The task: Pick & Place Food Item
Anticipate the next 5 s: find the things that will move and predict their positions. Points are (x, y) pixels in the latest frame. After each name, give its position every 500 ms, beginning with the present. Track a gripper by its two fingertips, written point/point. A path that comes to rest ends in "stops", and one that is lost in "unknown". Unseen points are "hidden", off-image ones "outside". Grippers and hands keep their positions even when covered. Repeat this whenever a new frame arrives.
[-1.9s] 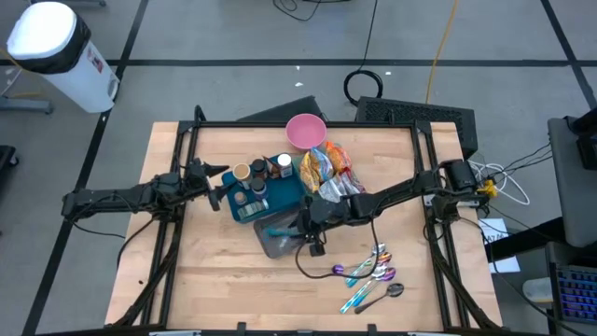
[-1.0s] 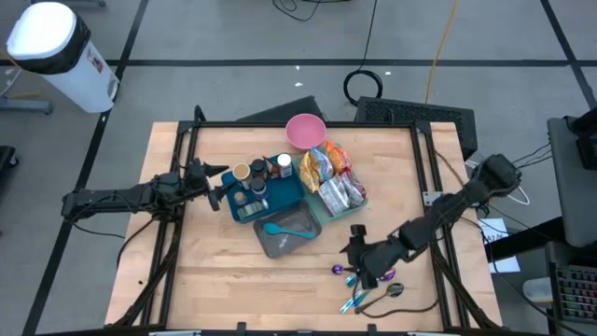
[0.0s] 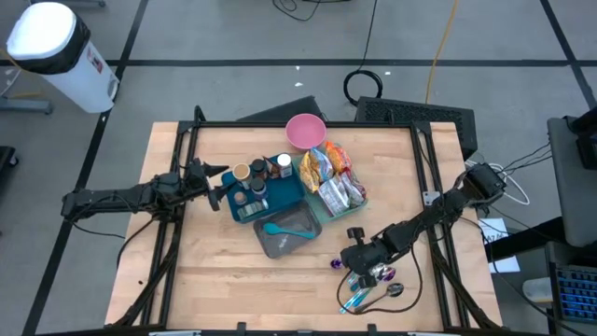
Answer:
small iridescent purple spoon: (350, 265) (340, 261) (310, 241) (302, 240) (294, 239) stops
small silver spoon with blue patterned handle: (368, 263) (368, 263) (368, 263) (368, 263) (368, 263) (368, 263) (367, 264) (366, 265) (362, 266) (339, 254) (306, 228)
robot's right gripper: (352, 255)/(352, 255) (335, 258)/(335, 258) (306, 243)/(306, 243) (288, 233)/(288, 233) (289, 235)/(288, 230) (333, 237)/(333, 227) (376, 246)/(379, 239) (379, 245)/(381, 239) (379, 248)/(380, 247) (354, 240)/(354, 240) (336, 214)/(336, 214)

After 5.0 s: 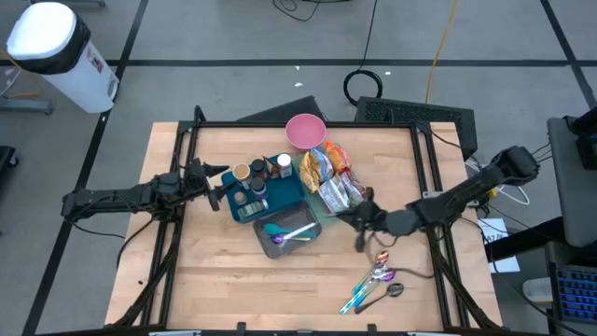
small silver spoon with blue patterned handle: (306, 228) (286, 224) (287, 244) stops
copper spoon with teal handle: (370, 273) (370, 273) (370, 273) (370, 273) (370, 273) (370, 273) (370, 273) (364, 271) (356, 268) (332, 267) (312, 259)
robot's right gripper: (336, 214)/(336, 214) (305, 217)/(305, 217) (299, 228)/(300, 223) (316, 238)/(317, 222) (373, 259)/(374, 244) (387, 255)/(390, 244) (383, 259)/(386, 250) (383, 257)/(385, 253) (373, 252)/(373, 251) (350, 248)/(350, 248) (334, 238)/(334, 237)

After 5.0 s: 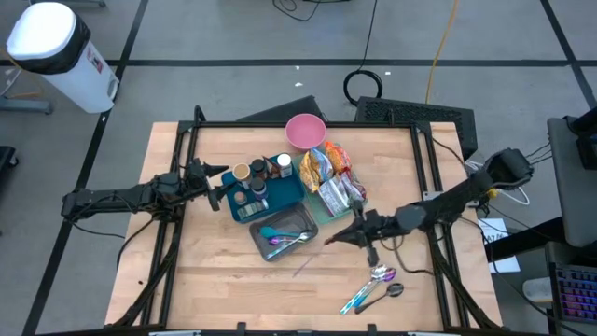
copper spoon with teal handle: (312, 259) (292, 243) (283, 234) (283, 231) (283, 227) stops
robot's right gripper: (334, 238)/(334, 237) (308, 223)/(308, 223) (296, 219)/(296, 219) (298, 214)/(298, 213) (305, 209)/(305, 208) (299, 224)/(299, 221) (322, 240)/(323, 226) (395, 270)/(399, 257) (406, 287)/(410, 275) (400, 290)/(403, 281) (401, 293)/(402, 288)

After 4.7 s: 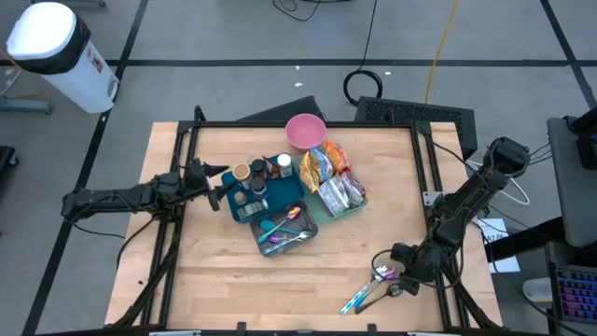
black metal spoon: (381, 298) (376, 303) (372, 309) (335, 290) (343, 247) (355, 245) (368, 254) (375, 258) (357, 253) (321, 242) (295, 235)
robot's right gripper: (401, 289)/(404, 280) (400, 290)/(401, 289) (395, 292)/(395, 292) (360, 273)/(360, 273) (330, 216)/(330, 216) (318, 225)/(318, 225) (356, 261)/(354, 246) (366, 260)/(366, 249) (352, 246)/(352, 246) (310, 232)/(310, 232) (283, 228)/(283, 228)

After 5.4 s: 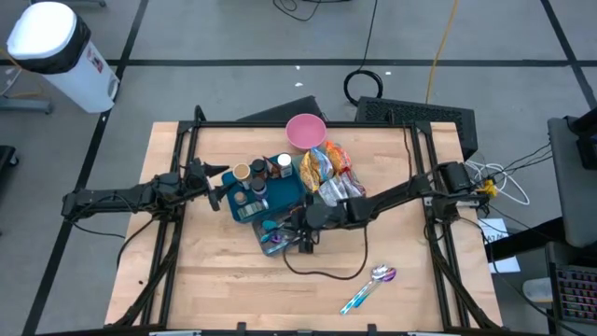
large silver spoon with blue patterned handle: (364, 289) (364, 289) (364, 289) (364, 289) (353, 289) (342, 289) (322, 265) (295, 225) (284, 225) (284, 232) (284, 232)
robot's right gripper: (283, 226)/(284, 221) (335, 242)/(335, 231) (381, 263)/(382, 256) (381, 268)/(383, 260) (380, 272)/(381, 267) (371, 267)/(371, 267) (342, 239)/(342, 239) (318, 208)/(318, 208) (303, 216)/(303, 216) (305, 231)/(307, 219) (359, 253)/(361, 239)

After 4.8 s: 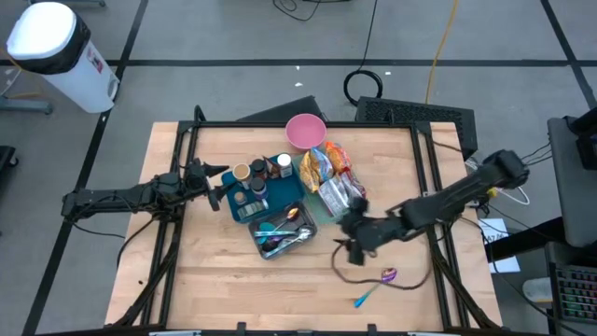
purple spoon with blue handle: (376, 287) (376, 287) (376, 287) (368, 283) (349, 275) (330, 267) (304, 252) (286, 238) (282, 228) stops
robot's right gripper: (332, 238)/(333, 223) (385, 262)/(388, 252) (391, 271)/(393, 263) (391, 277)/(393, 271) (381, 277)/(381, 277) (349, 253)/(349, 253) (317, 213)/(317, 213) (297, 217)/(297, 217) (300, 223)/(302, 212) (359, 216)/(358, 200) (375, 218)/(373, 204)

